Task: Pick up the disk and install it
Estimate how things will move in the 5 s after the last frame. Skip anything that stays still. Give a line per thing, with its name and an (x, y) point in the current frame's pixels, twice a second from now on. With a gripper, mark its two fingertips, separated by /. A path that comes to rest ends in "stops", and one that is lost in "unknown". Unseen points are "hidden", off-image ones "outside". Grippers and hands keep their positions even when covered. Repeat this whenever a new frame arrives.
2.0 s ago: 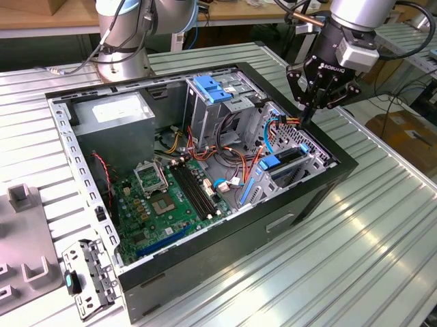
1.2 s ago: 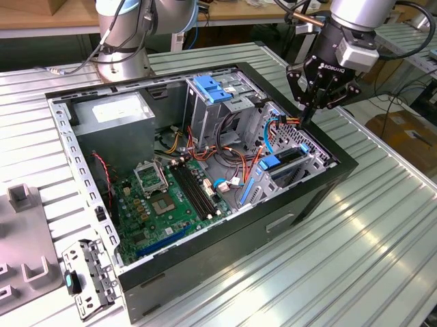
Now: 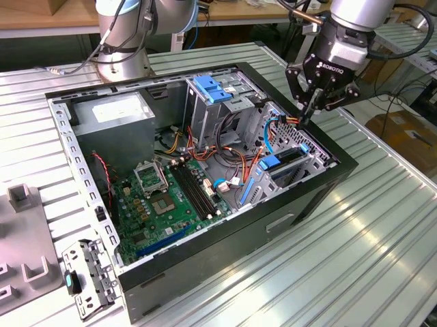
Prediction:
black power connector with coloured wires: (300, 123) (300, 123) (299, 123) (298, 123) (297, 123) (297, 123) (296, 123) (295, 123) (293, 124) (290, 126) (288, 128)
gripper: (302, 118)/(305, 119) (302, 118)/(305, 119) (301, 118)/(304, 120) (300, 119)/(303, 120) (300, 119)/(303, 121) (299, 119)/(302, 121) (298, 120)/(301, 122) (298, 120)/(301, 122) (296, 121)/(299, 123) (293, 123)/(295, 125) (291, 124)/(294, 127)

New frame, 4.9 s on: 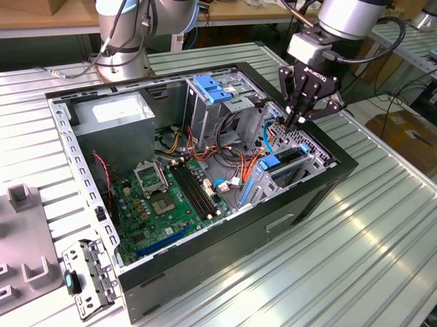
black power connector with coloured wires: (288, 127) (288, 130) (290, 132) (292, 134) (292, 134) (292, 135) (292, 136) (292, 137) (291, 138) (291, 140) (290, 142)
gripper: (291, 124)/(294, 126) (292, 127)/(294, 129) (293, 130)/(296, 132) (295, 132)/(297, 134) (294, 132)/(297, 134) (296, 133)/(298, 135) (296, 134)/(298, 136) (296, 134)/(298, 136) (296, 134)/(298, 136) (294, 136)/(296, 138) (293, 139)/(296, 141)

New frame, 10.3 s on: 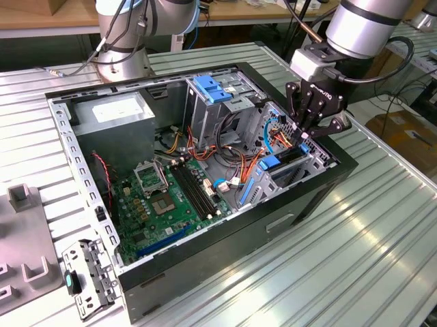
gripper: (297, 141)/(297, 141) (297, 141)/(297, 141) (297, 141)/(297, 141) (295, 141)/(295, 142) (291, 143)/(291, 144) (292, 140)/(292, 140) (297, 131)/(297, 131) (299, 124)/(300, 124) (293, 116)/(293, 116) (284, 113)/(285, 113) (283, 115)/(286, 116)

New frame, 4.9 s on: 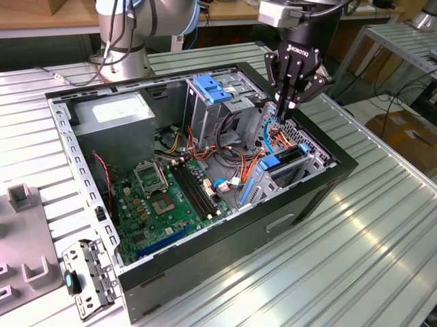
gripper: (284, 115)/(285, 116) (281, 114)/(287, 118) (281, 113)/(286, 117) (279, 113)/(284, 116) (277, 117)/(283, 120) (277, 120)/(282, 123) (281, 125)/(283, 126) (281, 126)/(283, 127) stops

